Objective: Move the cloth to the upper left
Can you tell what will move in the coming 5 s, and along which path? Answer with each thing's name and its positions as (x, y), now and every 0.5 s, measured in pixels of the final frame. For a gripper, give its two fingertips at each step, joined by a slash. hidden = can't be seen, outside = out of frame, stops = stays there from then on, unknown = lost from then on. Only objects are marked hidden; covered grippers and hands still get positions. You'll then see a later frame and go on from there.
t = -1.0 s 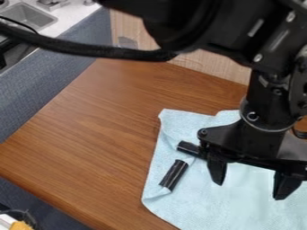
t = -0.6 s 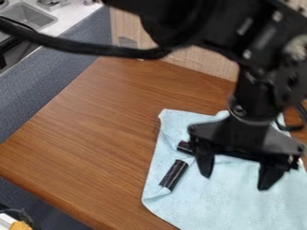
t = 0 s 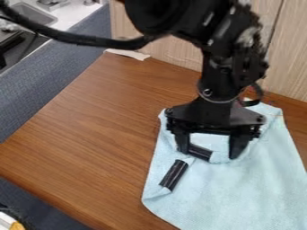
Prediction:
light blue cloth: (231, 173) (231, 173) (232, 173) (232, 173) (232, 173) (230, 170) (229, 159) (228, 160) (226, 163) stops
black robot gripper: (184, 153)/(233, 158) (184, 154)/(225, 157) (189, 158)/(219, 161) (197, 160)/(213, 161) (200, 153)/(208, 153) (197, 128)/(205, 129) (205, 83)/(213, 83) (199, 91)/(206, 91) (189, 99)/(196, 99) (179, 101)/(198, 99) (174, 91)/(209, 86)

